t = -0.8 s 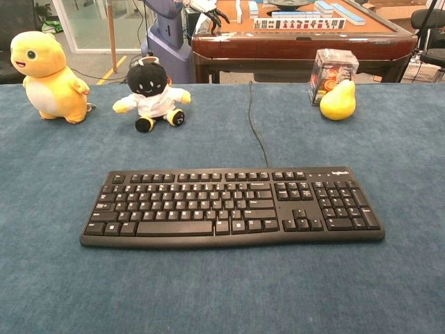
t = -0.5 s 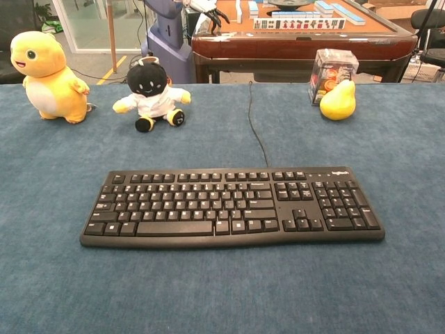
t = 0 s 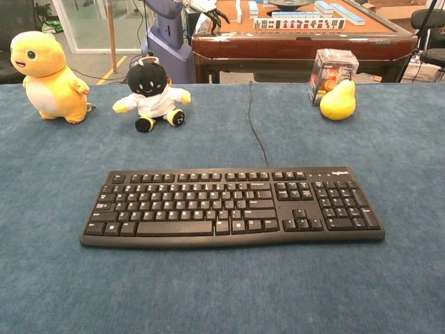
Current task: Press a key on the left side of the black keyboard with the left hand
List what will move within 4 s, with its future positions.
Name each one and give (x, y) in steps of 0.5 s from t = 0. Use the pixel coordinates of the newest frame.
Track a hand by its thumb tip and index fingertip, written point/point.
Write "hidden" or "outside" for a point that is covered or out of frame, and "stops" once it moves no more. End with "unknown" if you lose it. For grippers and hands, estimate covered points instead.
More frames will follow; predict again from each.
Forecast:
left robot hand: outside (24, 205)/(76, 168) (53, 216)/(106, 185) (71, 219)/(123, 189) (84, 228)/(136, 200) (86, 239)/(138, 211) (84, 244)/(136, 217) (87, 242)/(138, 217) (74, 229)/(128, 200)

